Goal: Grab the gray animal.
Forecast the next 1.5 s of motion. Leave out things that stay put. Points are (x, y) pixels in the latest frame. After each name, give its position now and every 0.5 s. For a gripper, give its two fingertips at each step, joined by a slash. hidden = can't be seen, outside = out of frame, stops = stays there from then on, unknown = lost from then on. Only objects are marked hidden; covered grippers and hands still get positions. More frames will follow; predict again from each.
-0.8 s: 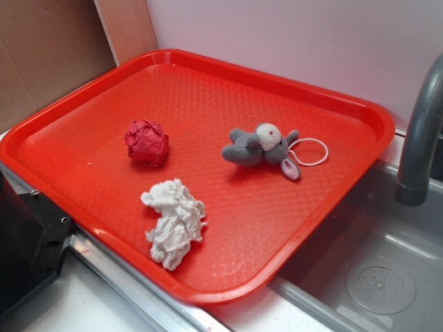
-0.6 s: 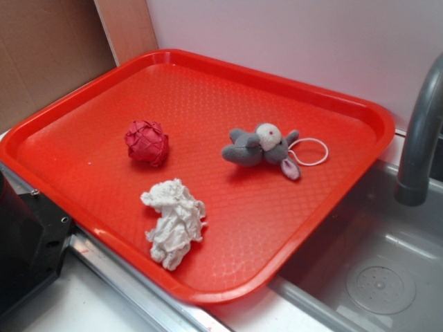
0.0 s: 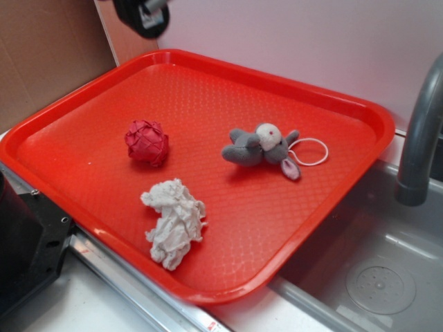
gray plush bunny: (262, 149) (262, 149) (274, 143) (248, 135)
robot's right gripper: outside/(159, 24) (245, 64)/(269, 101) (284, 128)/(302, 162) (279, 139)/(294, 161)

